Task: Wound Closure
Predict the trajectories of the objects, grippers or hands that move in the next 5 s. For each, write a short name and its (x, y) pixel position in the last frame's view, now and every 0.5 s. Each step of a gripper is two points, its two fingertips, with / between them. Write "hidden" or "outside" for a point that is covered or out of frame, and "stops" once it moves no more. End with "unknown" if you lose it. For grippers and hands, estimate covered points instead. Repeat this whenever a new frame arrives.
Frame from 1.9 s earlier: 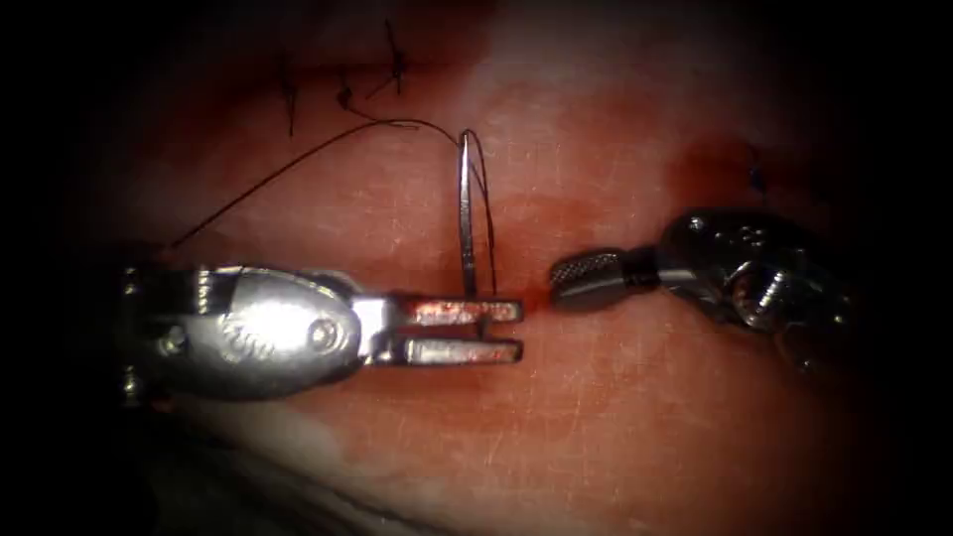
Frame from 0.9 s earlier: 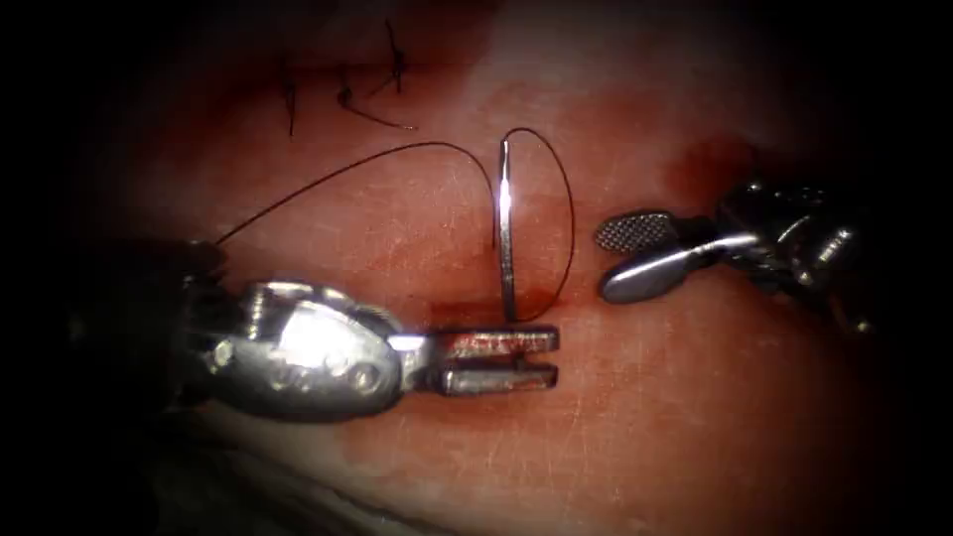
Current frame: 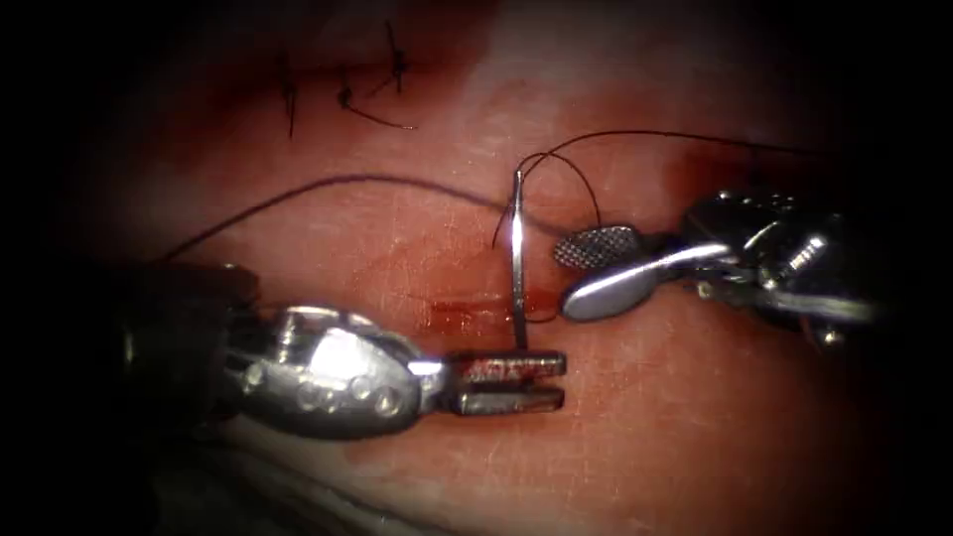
curved suture needle: (518, 277) (527, 289) (530, 295) (529, 302) (535, 314) (546, 328) (557, 342) (543, 337) (537, 303) (531, 275) (524, 236)
black suture thread: (551, 198) (543, 168) (546, 164) (548, 166) (554, 184) (564, 211) (573, 238) (573, 248) (597, 217) (605, 299) (538, 334)
left gripper: (564, 363)/(561, 399) (570, 377)/(569, 409) (573, 382)/(570, 416) (571, 390)/(568, 425) (553, 382)/(549, 412) (524, 362)/(521, 384) (494, 341)/(493, 356) (466, 315)/(466, 329) (470, 309)/(468, 318) (486, 293)/(484, 303) (496, 288)/(493, 298)
right gripper: (554, 253)/(563, 308) (533, 216)/(539, 264) (515, 235)/(517, 275) (504, 255)/(504, 278) (510, 258)/(510, 277) (525, 253)/(525, 277) (539, 249)/(541, 277) (533, 239)/(534, 267) (536, 199)/(535, 229) (529, 175)/(526, 206) (521, 142)/(516, 173)

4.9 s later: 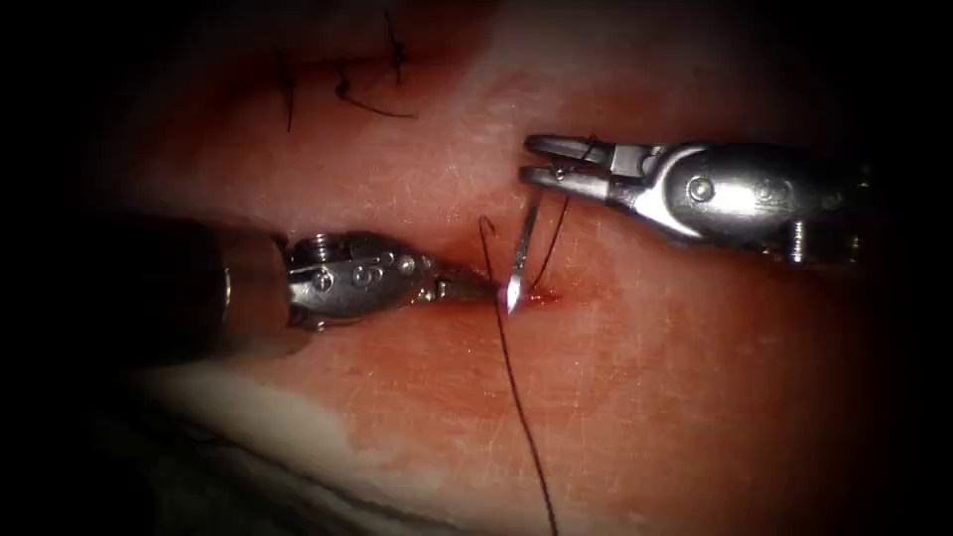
curved suture needle: (527, 238) (509, 229) (511, 241) (514, 264) (513, 271) (510, 272) (506, 272) (503, 275) (501, 270) (505, 269) (512, 270)
black suture thread: (524, 335) (596, 328) (609, 333) (594, 340) (552, 329) (542, 319) (533, 309) (510, 307) (491, 295) (516, 269) (571, 234)
left gripper: (499, 287)/(496, 298) (484, 289)/(481, 301) (470, 311)/(467, 323) (453, 330)/(451, 342) (475, 361)/(474, 376) (485, 378)/(484, 392) (495, 395)/(493, 409) (496, 405)/(494, 417) (495, 406)/(493, 417) (491, 407)/(489, 416) (485, 408)/(483, 416)
right gripper: (526, 143)/(521, 174) (502, 140)/(497, 170) (504, 160)/(499, 189) (508, 193)/(504, 223) (502, 203)/(499, 232) (498, 197)/(495, 226) (493, 191)/(490, 220) (484, 197)/(481, 225) (479, 192)/(476, 217) (483, 195)/(480, 218) (494, 204)/(491, 224)

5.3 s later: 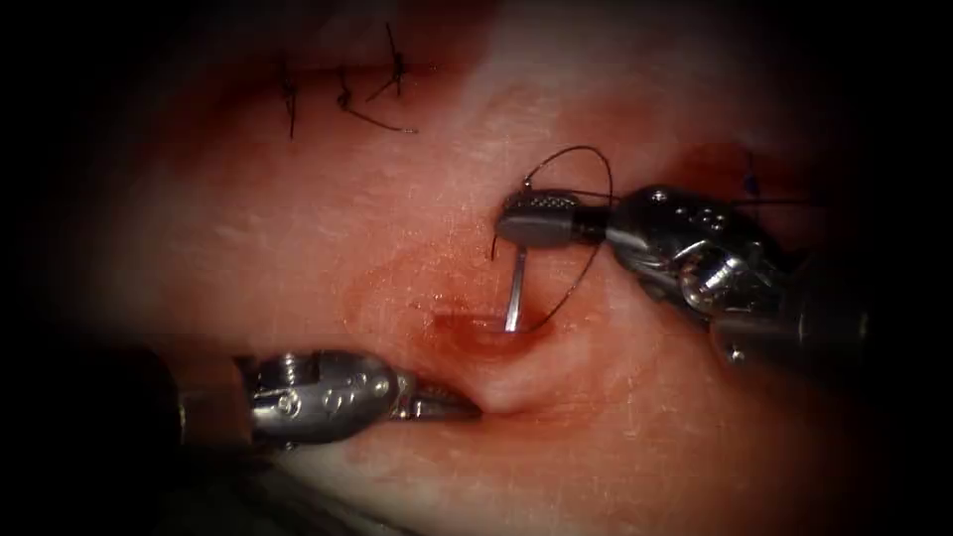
curved suture needle: (517, 271) (511, 274) (506, 277) (495, 339) (495, 331) (501, 321) (503, 317) (503, 311) (502, 321) (502, 401) (495, 462)
black suture thread: (603, 213) (599, 215) (596, 217) (607, 252) (557, 249) (567, 204) (608, 213) (619, 214) (609, 208) (599, 240) (596, 240)
left gripper: (481, 408)/(479, 415) (478, 409)/(476, 418) (475, 411)/(474, 420) (480, 400)/(478, 410) (477, 392)/(476, 403) (496, 366)/(492, 395) (516, 360)/(510, 410) (531, 364)/(523, 418) (538, 383)/(531, 430) (536, 450)/(528, 485) (522, 508)/(511, 525)
right gripper: (500, 208)/(497, 228) (493, 218)/(489, 234) (485, 228)/(481, 240) (471, 288)/(468, 297) (482, 250)/(463, 290) (557, 258)/(541, 333) (568, 294)/(555, 381) (561, 312)/(549, 401) (557, 316)/(543, 405) (555, 319)/(542, 410) (553, 326)/(545, 418)

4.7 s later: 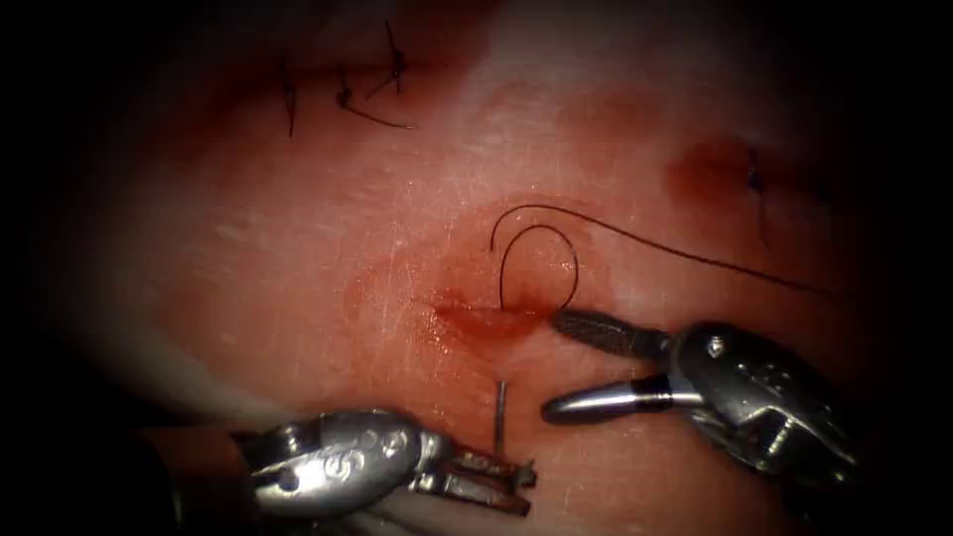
curved suture needle: (502, 433) (490, 481) (420, 423) (372, 329) (324, 261) (275, 211) (269, 200) (289, 219) (272, 238) (244, 256) (217, 275)
black suture thread: (596, 253) (596, 231) (596, 211) (441, 240) (426, 144) (441, 167) (444, 171) (446, 201) (439, 204) (429, 200) (419, 195)
left gripper: (535, 476)/(527, 508) (514, 529)/(500, 534) (435, 481)/(417, 523) (379, 382)/(365, 436) (327, 300)/(313, 357) (274, 240)/(261, 298) (266, 225)/(255, 282) (293, 253)/(284, 306) (275, 278)/(267, 327) (244, 300)/(239, 344) (213, 322)/(210, 361)
right gripper: (554, 320)/(542, 412) (552, 331)/(546, 421) (548, 339)/(548, 398) (513, 326)/(510, 358) (500, 312)/(497, 342) (521, 316)/(512, 364) (489, 347)/(484, 370) (501, 410)/(499, 426) (533, 410)/(527, 450) (566, 392)/(554, 464) (599, 374)/(581, 478)

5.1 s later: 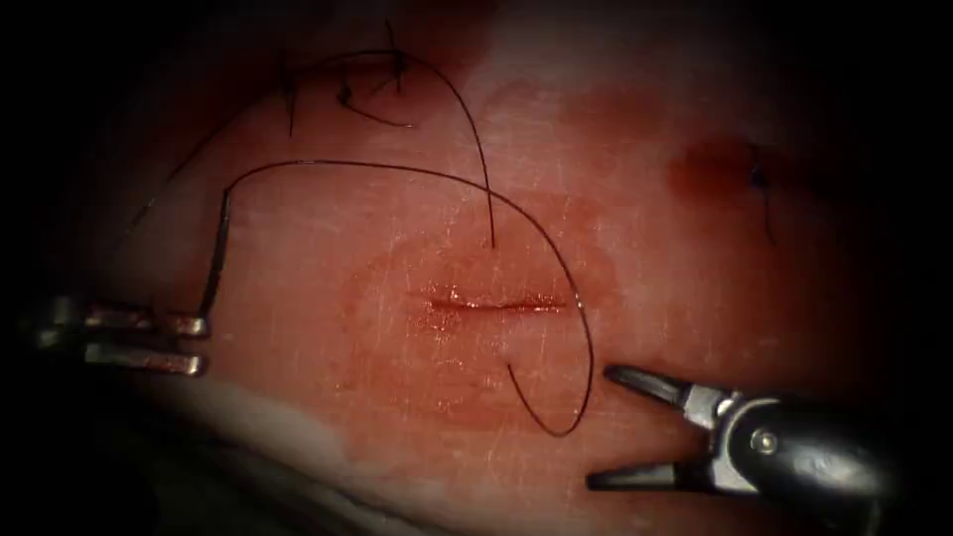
curved suture needle: (211, 278) (219, 286) (226, 292) (250, 313) (246, 313) (229, 303) (236, 307) (238, 309) (234, 298) (225, 274) (225, 274)
black suture thread: (417, 194) (425, 192) (441, 186) (476, 305) (526, 210) (515, 172) (517, 170) (518, 172) (538, 189) (560, 231) (566, 231)
left gripper: (207, 326)/(204, 365) (214, 336)/(210, 374) (222, 347)/(217, 386) (249, 372)/(246, 411) (245, 372)/(242, 411) (224, 359)/(219, 398) (231, 364)/(229, 403) (232, 367)/(230, 407) (223, 362)/(219, 405) (211, 338)/(208, 381) (210, 337)/(207, 379)
right gripper: (606, 371)/(587, 481) (533, 371)/(518, 448) (511, 389)/(509, 404) outside outside (641, 469)/(623, 521) (546, 366)/(529, 451) (488, 391)/(485, 405) (518, 432)/(515, 444) (515, 533)/(514, 534) outside

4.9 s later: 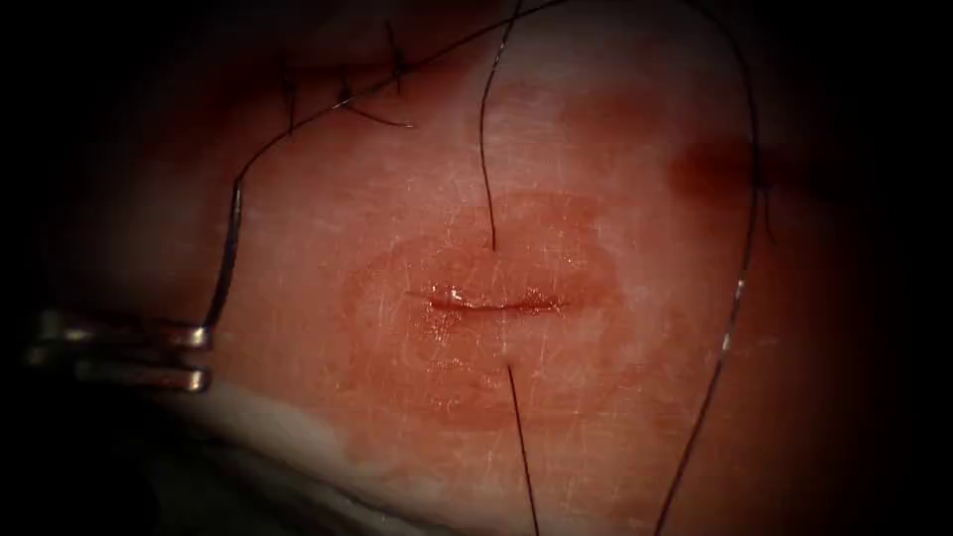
black suture thread: (566, 231) (566, 231) (566, 231) (563, 228) (551, 228) (554, 224) (554, 222) (553, 220) (551, 217) (549, 216) (536, 205)
right gripper: outside outside (669, 481)/(652, 534) (629, 388)/(609, 484) (553, 366)/(538, 449) (535, 356)/(517, 446) (523, 389)/(509, 460) (510, 434)/(502, 477) (496, 479)/(494, 494) (510, 402)/(498, 477) (513, 399)/(506, 448)

